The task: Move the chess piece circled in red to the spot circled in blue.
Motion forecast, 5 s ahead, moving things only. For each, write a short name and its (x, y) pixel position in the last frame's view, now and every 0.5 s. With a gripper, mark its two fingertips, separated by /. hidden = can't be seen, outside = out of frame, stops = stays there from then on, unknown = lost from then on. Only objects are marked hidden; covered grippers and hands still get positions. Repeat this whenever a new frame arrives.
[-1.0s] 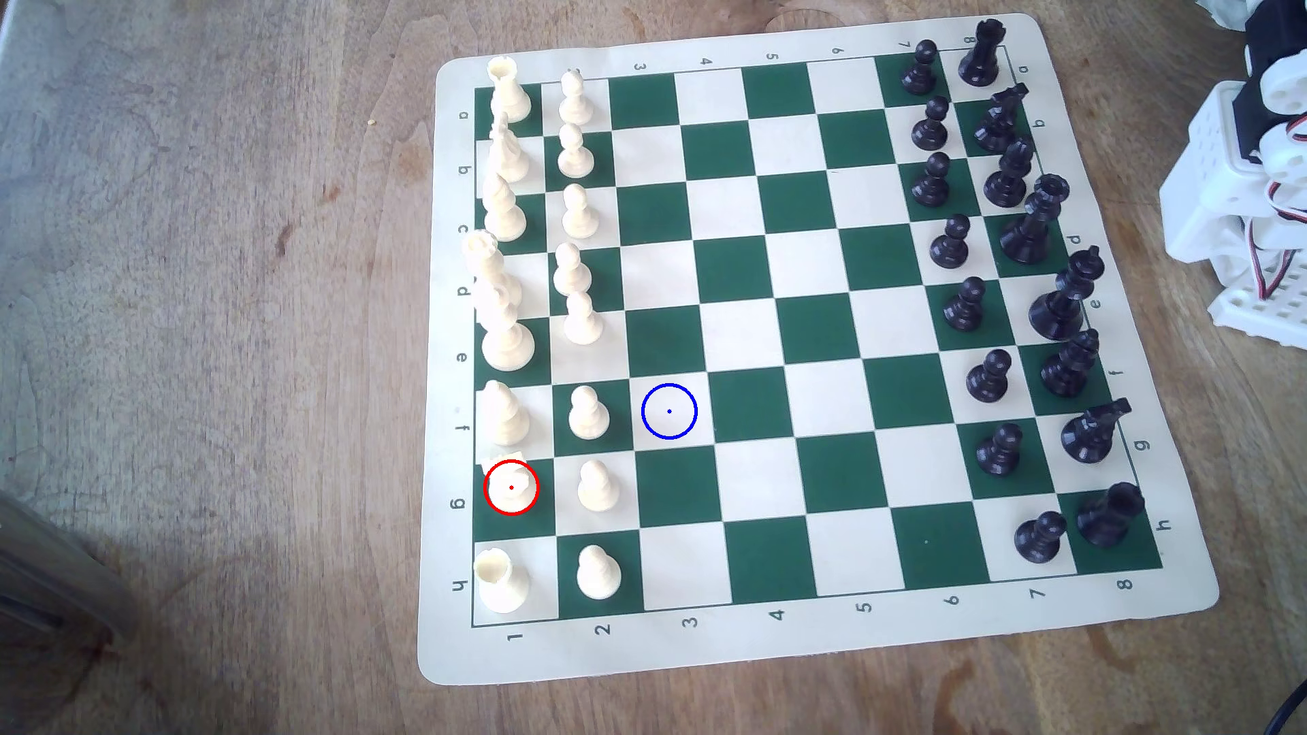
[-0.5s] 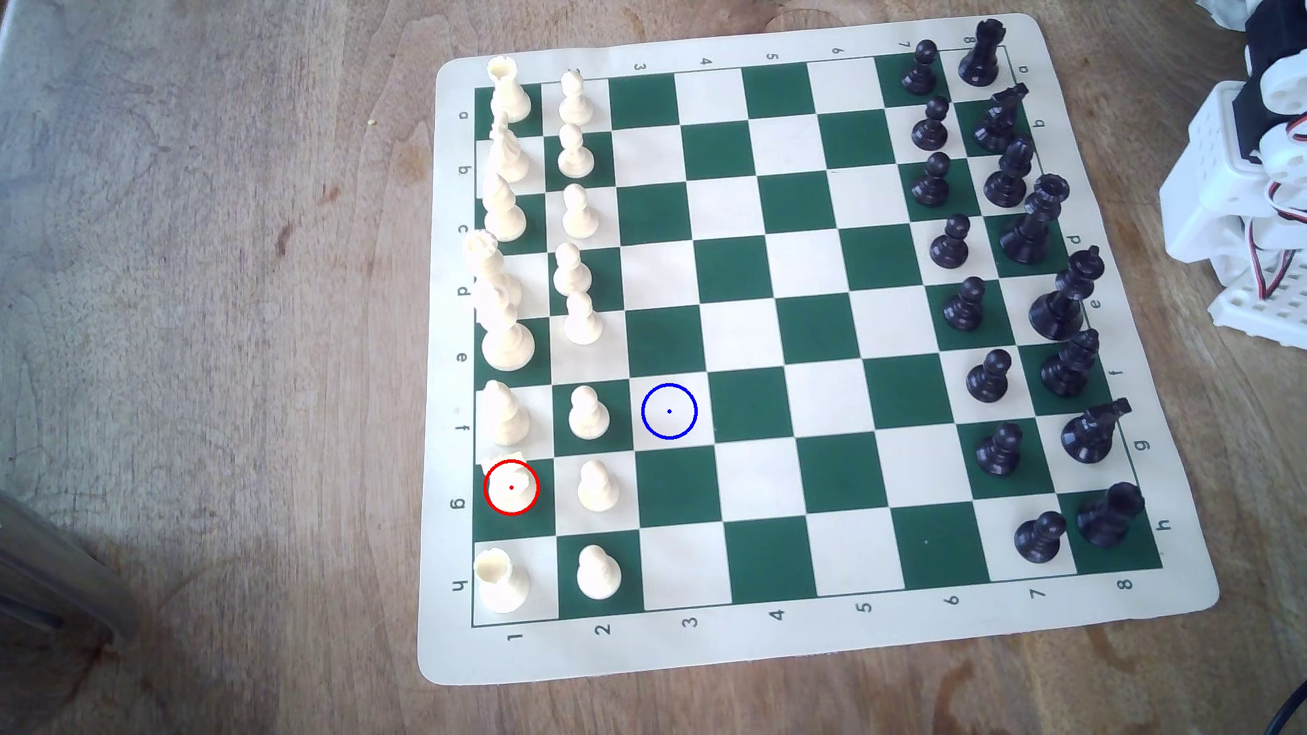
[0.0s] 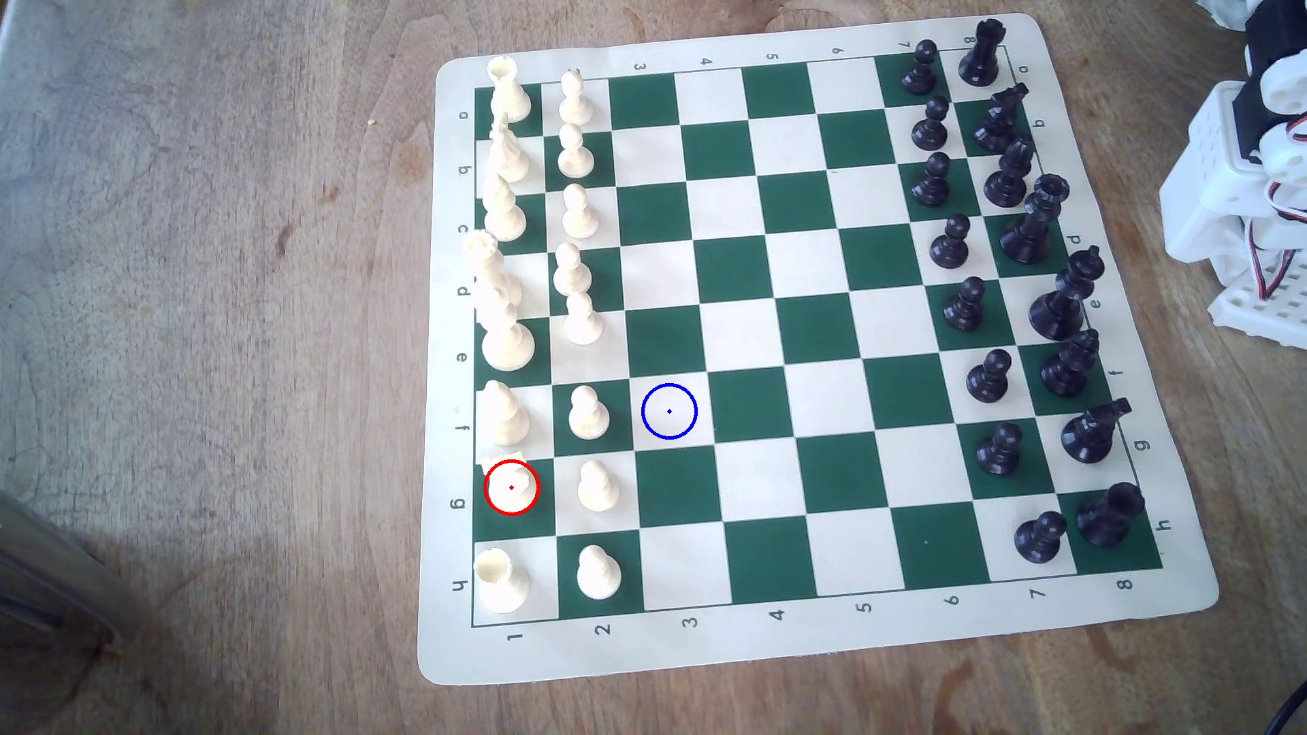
white chess knight: (511, 482) (511, 482) (511, 482) (511, 482) (511, 482) (511, 482) (511, 482) (512, 483) (516, 487) (502, 483) (535, 405)
gripper: outside outside outside/(929, 37) (674, 210)/(694, 286) (643, 395)/(658, 442) (576, 430)/(585, 467) (521, 439)/(526, 474) (515, 458)/(521, 492) (505, 478)/(510, 506) (503, 473)/(504, 480) (509, 403)/(510, 410)

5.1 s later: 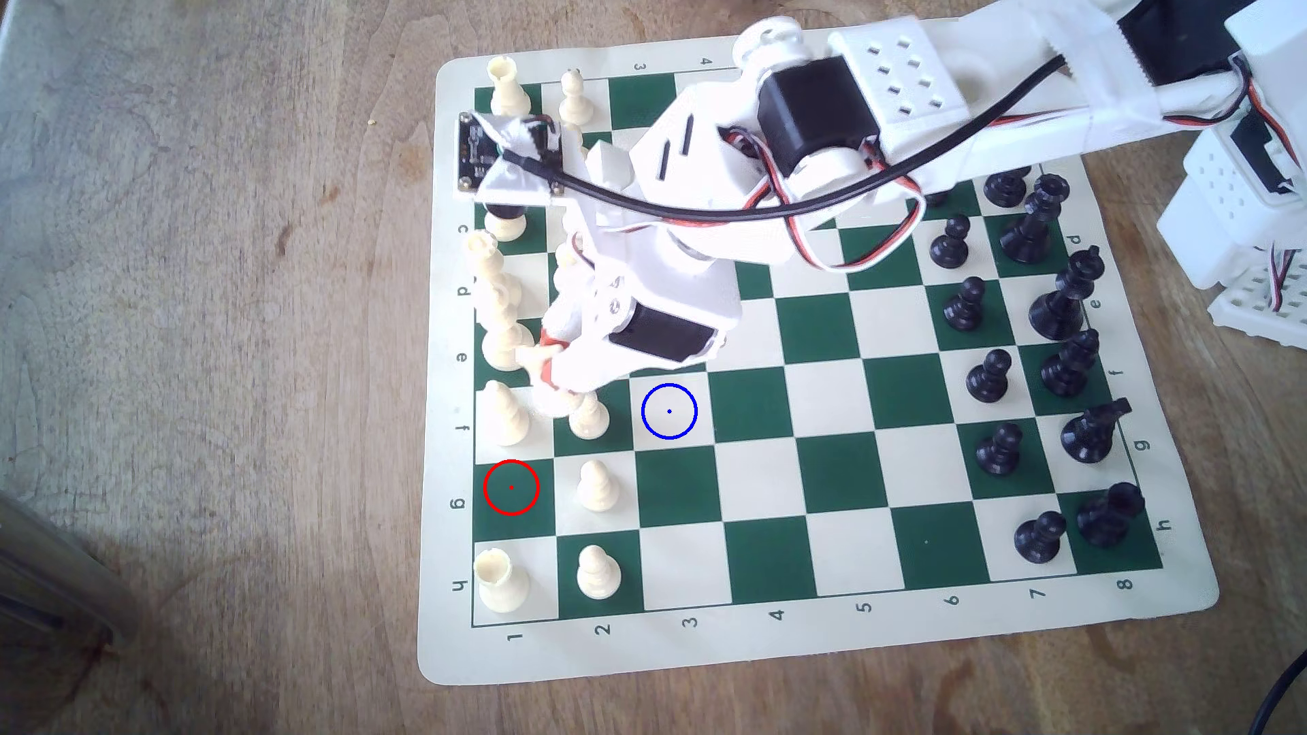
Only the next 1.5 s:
white chess knight: (549, 378) (645, 342) (687, 366) (674, 393)
gripper: (541, 369)/(543, 377) (646, 327)/(647, 333) (676, 352)/(677, 358) (660, 374)/(662, 381)

